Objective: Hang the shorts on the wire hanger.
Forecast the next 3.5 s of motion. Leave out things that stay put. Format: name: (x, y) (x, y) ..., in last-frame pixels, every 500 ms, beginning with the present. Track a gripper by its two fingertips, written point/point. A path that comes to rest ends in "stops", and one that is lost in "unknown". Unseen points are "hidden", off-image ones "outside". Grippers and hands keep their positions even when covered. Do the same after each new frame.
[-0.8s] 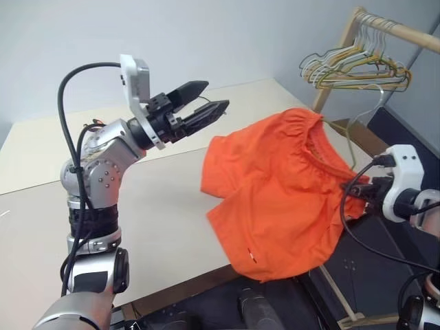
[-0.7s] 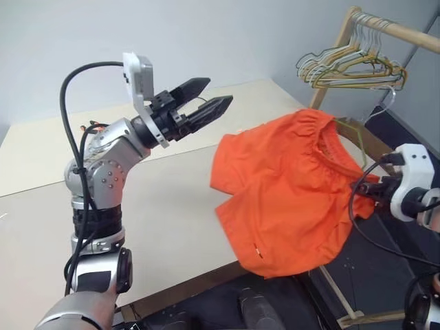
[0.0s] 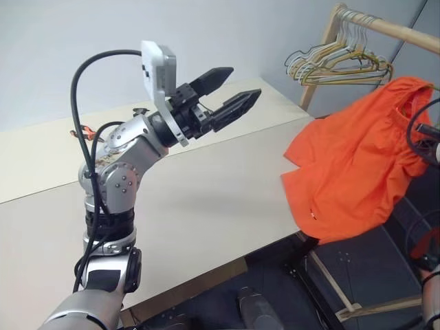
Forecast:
orange shorts: (357, 162) (374, 173) (374, 158) (385, 169) (389, 176) stops
left gripper: (234, 69)/(261, 90) (239, 73)/(266, 99) (241, 74)/(268, 101) (241, 76)/(269, 103) (240, 78)/(268, 105) (241, 79)/(268, 107) (232, 93)/(257, 121) (206, 124)/(228, 153)
right gripper: (416, 127)/(418, 131) outside outside outside outside outside outside (285, 102)/(317, 79)

